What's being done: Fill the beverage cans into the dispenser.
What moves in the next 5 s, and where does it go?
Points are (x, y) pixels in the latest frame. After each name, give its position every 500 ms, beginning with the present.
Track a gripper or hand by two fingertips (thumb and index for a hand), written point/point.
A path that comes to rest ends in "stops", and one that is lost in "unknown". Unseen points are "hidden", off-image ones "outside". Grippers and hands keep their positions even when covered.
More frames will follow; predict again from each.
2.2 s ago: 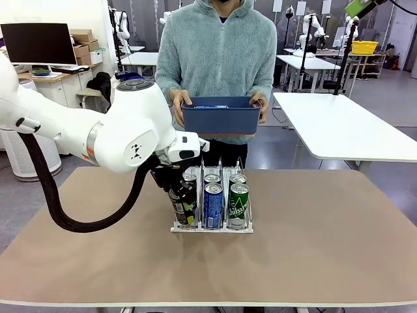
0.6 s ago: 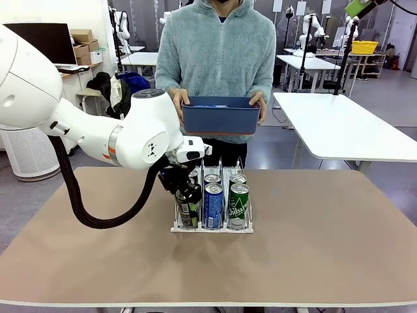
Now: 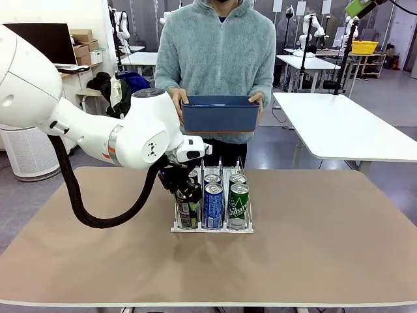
blue beverage can: (208, 111) (207, 109) hidden (207, 109) hidden hidden hidden hidden (199, 100) (195, 99) (200, 98)
hand on the left: (187, 102)/(182, 119) (189, 99)/(181, 117) (189, 98)/(181, 116) (189, 99)/(182, 117) (189, 99)/(181, 116) (187, 96)/(171, 102) (211, 98)/(219, 100) (219, 100)/(225, 102) (208, 96)/(218, 98) (196, 86)/(204, 91) (200, 86)/(199, 95)
robot's left gripper: (193, 208)/(178, 200) (194, 199)/(174, 188) (196, 200)/(173, 188) (196, 199)/(174, 187) (195, 184)/(173, 174) (166, 148)/(147, 141) (157, 133)/(138, 124) (157, 134)/(139, 124) (144, 81)/(126, 74) (133, 45)/(118, 39) (132, 41)/(117, 36)

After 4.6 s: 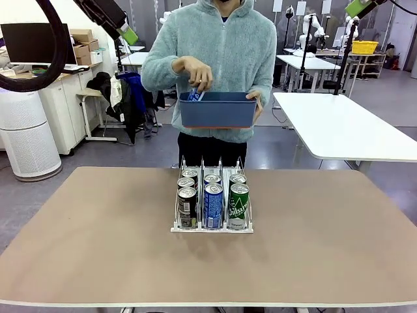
blue beverage can: (195, 98) (201, 98) (199, 87) (180, 72) (147, 67) (137, 70) (132, 75) (132, 76) stops
hand on the left: (194, 83)/(201, 90) (202, 86)/(198, 96) (195, 83)/(194, 84) (179, 73)/(176, 73) (159, 68)/(142, 79) (150, 69)/(131, 85) (145, 72)/(126, 90) stops
robot's left gripper: (133, 43)/(118, 38) (132, 41)/(118, 36) (133, 41)/(118, 36) (133, 41)/(118, 36) (133, 41)/(118, 36) (133, 41)/(118, 36) (132, 45)/(117, 38) (127, 53)/(110, 43) (124, 66)/(108, 56) (124, 74)/(109, 62) (127, 78)/(112, 66)

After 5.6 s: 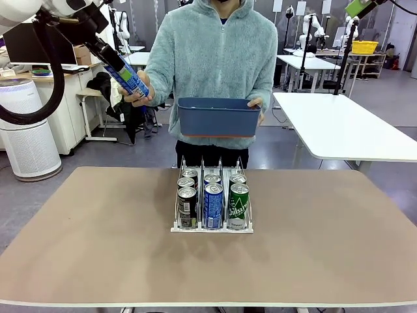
blue beverage can: (128, 78) (126, 80) (123, 81) (123, 82) (123, 82) (123, 82) (123, 82) (123, 83) (123, 83) (127, 89) (147, 111)
hand on the left: (139, 72)/(121, 90) (138, 73)/(119, 91) (136, 74)/(117, 93) (135, 74)/(116, 93) (136, 74)/(117, 93) (136, 75)/(116, 94) (137, 75)/(116, 94) (136, 77)/(108, 97) (141, 82)/(130, 118) (166, 92)/(165, 120) (179, 96)/(181, 119)
robot's left gripper: (128, 80)/(115, 70) (126, 79)/(117, 71) (122, 78)/(115, 72) (123, 78)/(114, 70) (123, 78)/(114, 71) (123, 79)/(114, 71) (123, 79)/(114, 71) (123, 79)/(114, 72) (123, 80)/(114, 72) (123, 80)/(114, 73) (149, 108)/(138, 101)

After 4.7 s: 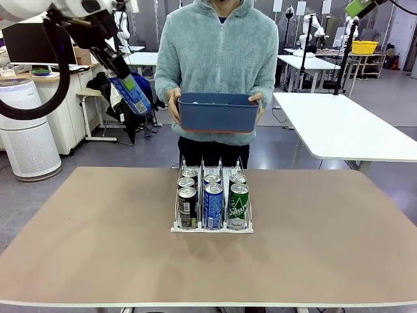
blue beverage can: (130, 92) (159, 124) (161, 126) (170, 133) (196, 154) (217, 185) (221, 196) (218, 202) (210, 197) (210, 205) (214, 204)
robot's left gripper: (129, 86)/(119, 79) (161, 120)/(151, 111) (165, 123)/(155, 115) (168, 127)/(158, 118) (201, 150)/(186, 142) (228, 185)/(213, 174) (228, 197)/(214, 186) (225, 200)/(211, 189) (216, 194)/(203, 184) (216, 202)/(204, 191) (221, 202)/(209, 192)

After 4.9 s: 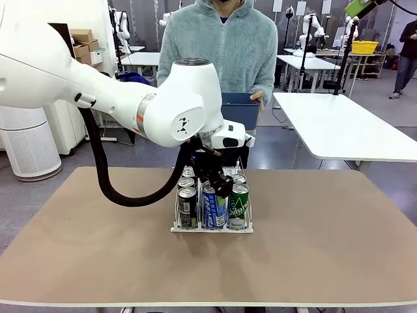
blue beverage can: (214, 205) (212, 197) (211, 200) (211, 204) stops
robot's left gripper: (220, 203)/(208, 193) (217, 193)/(205, 184) (217, 195)/(205, 186) (214, 201)/(203, 192) (215, 205)/(204, 196) (216, 205)/(204, 196) (221, 198)/(204, 185) (223, 193)/(203, 178) (224, 194)/(203, 179) (222, 190)/(202, 175) (199, 157)/(179, 143)

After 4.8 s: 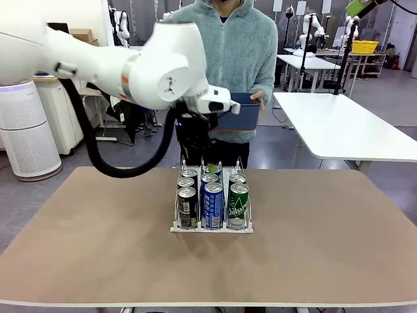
green cider can: hidden (214, 109) (214, 109) (214, 109) (214, 109) (215, 110) (219, 111) (226, 96) (237, 64) (289, 62) (289, 66)
blue plastic bin: (221, 112) (221, 112) (222, 112) (222, 112) (222, 112) (223, 113) (223, 116) (222, 111) (217, 104) (212, 107) (205, 108)
hand on the left: outside (187, 96)/(184, 118) (189, 99)/(184, 118) (190, 100)/(184, 117) (190, 101)/(185, 117) (191, 103)/(186, 119) (191, 105)/(186, 121) (190, 103)/(185, 120) (185, 100)/(179, 116) (181, 101)/(173, 115) (173, 100)/(166, 114)
hand on the right: (251, 98)/(261, 111) (251, 97)/(261, 111) (251, 97)/(261, 111) (252, 97)/(262, 111) (243, 99)/(248, 110) (219, 103)/(212, 108) (209, 105)/(197, 103) (217, 91)/(207, 96) (246, 62)/(245, 71) (272, 70)/(287, 80) (270, 72)/(286, 83)
robot's left gripper: (210, 170)/(190, 156) (177, 143)/(157, 128) (152, 117)/(131, 103) (153, 117)/(133, 103) (152, 97)/(131, 85) (141, 66)/(119, 55) (146, 53)/(123, 40) (150, 43)/(127, 28) stops

